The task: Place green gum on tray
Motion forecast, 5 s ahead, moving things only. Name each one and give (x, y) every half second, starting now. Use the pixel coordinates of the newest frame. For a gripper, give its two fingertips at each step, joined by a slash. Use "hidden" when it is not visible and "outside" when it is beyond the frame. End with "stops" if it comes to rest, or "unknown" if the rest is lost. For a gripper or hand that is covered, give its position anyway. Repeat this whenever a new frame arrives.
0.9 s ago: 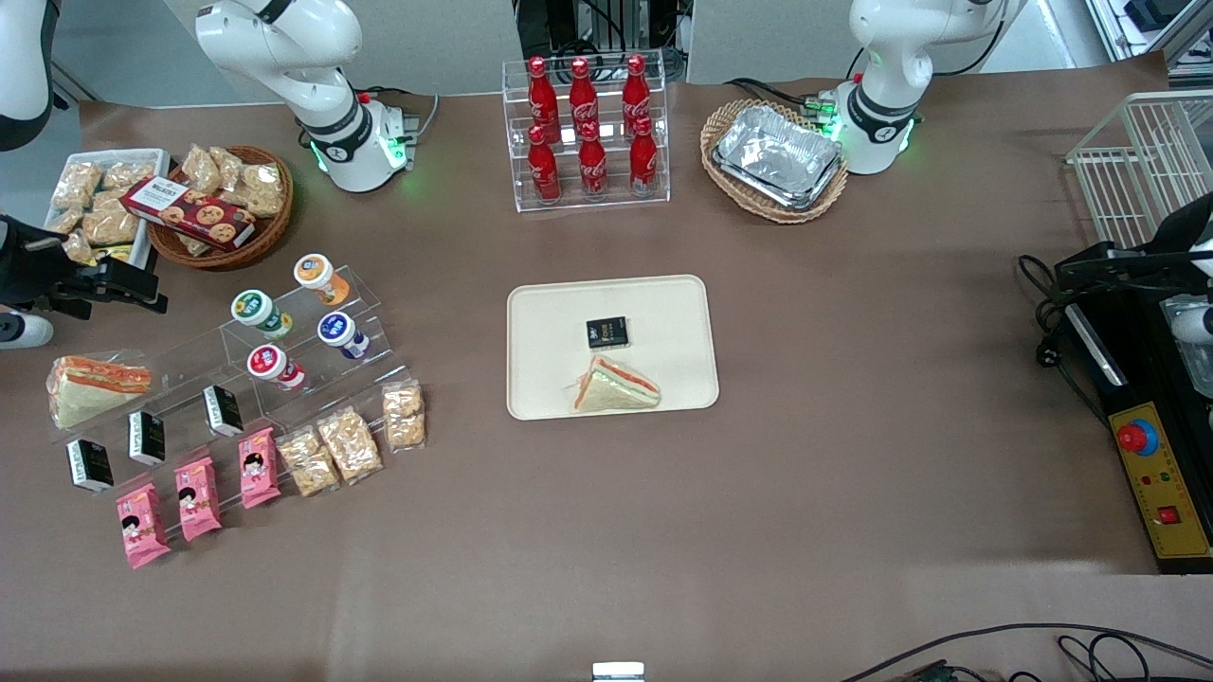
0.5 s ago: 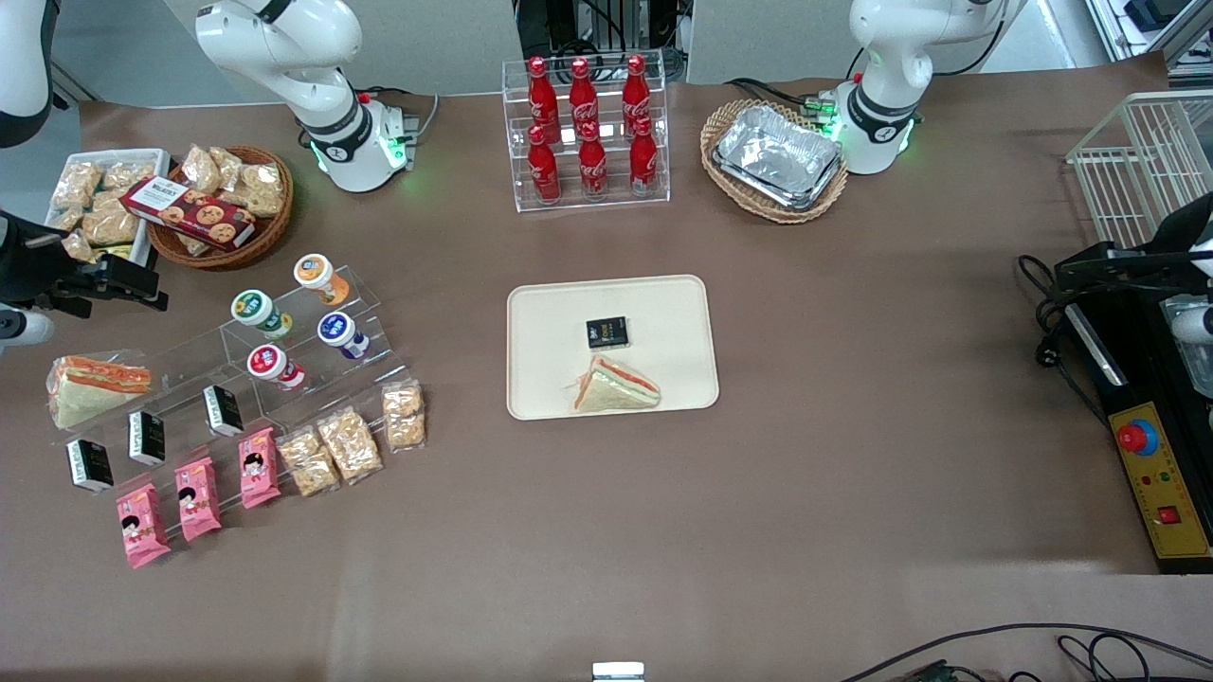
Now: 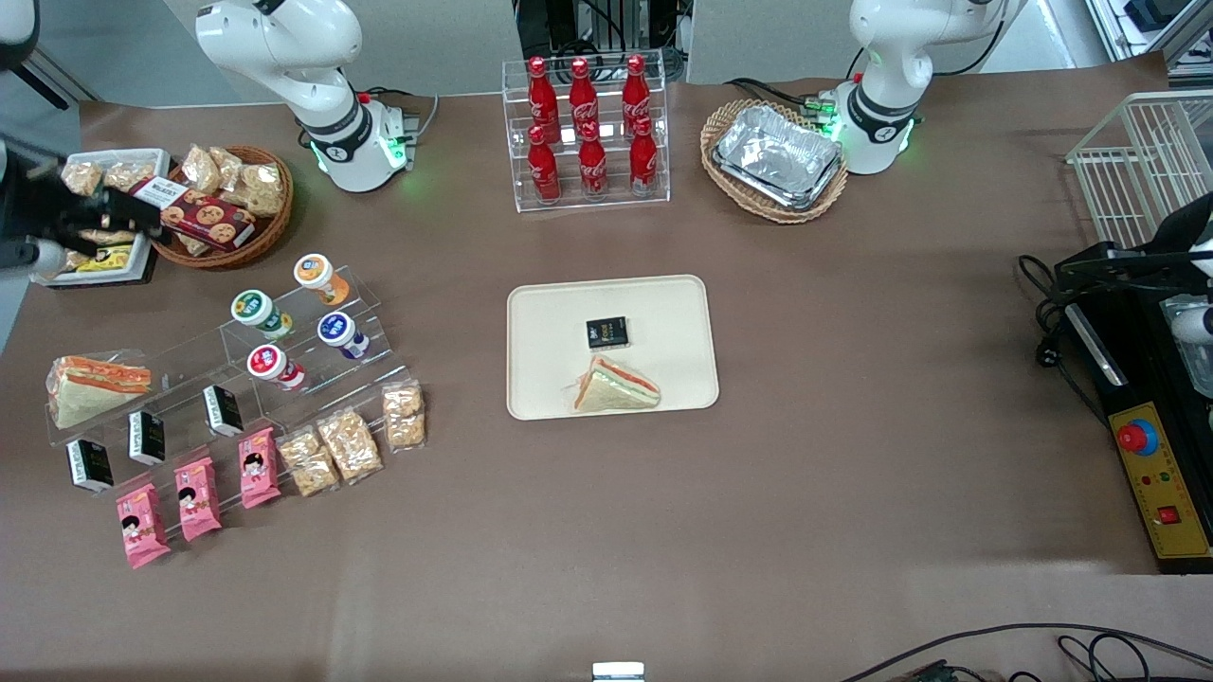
green gum bottle: (262, 313) (262, 313) (262, 313) (262, 313) (262, 313) (262, 313) (262, 313) (249, 307) (213, 243) (359, 184) (498, 245)
gripper: (102, 248)/(169, 236) (123, 224)/(187, 212) (181, 270)/(238, 261) (221, 294)/(273, 286) (222, 298)/(275, 291) (233, 309)/(277, 304) (242, 317)/(276, 314) (236, 314)/(269, 310) (170, 235)/(210, 228) (336, 175)/(379, 169) (479, 237)/(515, 233)

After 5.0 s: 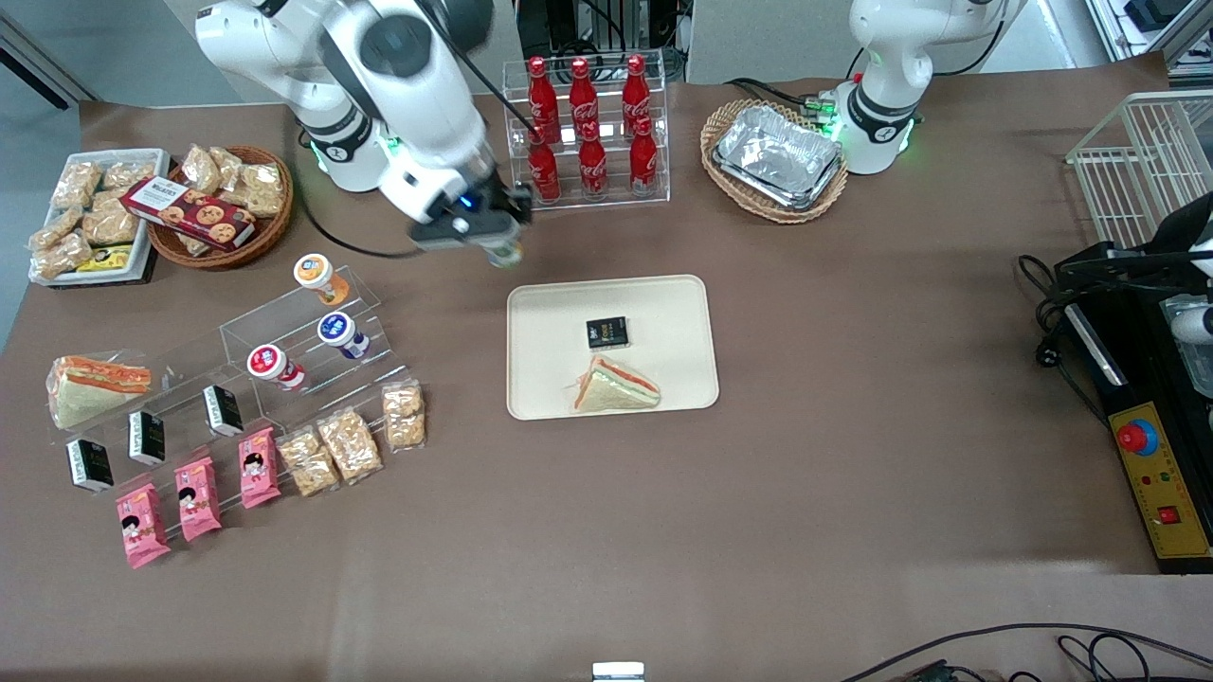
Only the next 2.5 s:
green gum bottle: (500, 246) (533, 297) hidden hidden (540, 305) (540, 305)
gripper: (481, 238)/(516, 234) (517, 294)/(548, 292) (534, 304)/(563, 301) (526, 302)/(572, 299) (497, 285)/(549, 289) (302, 258)/(366, 256)

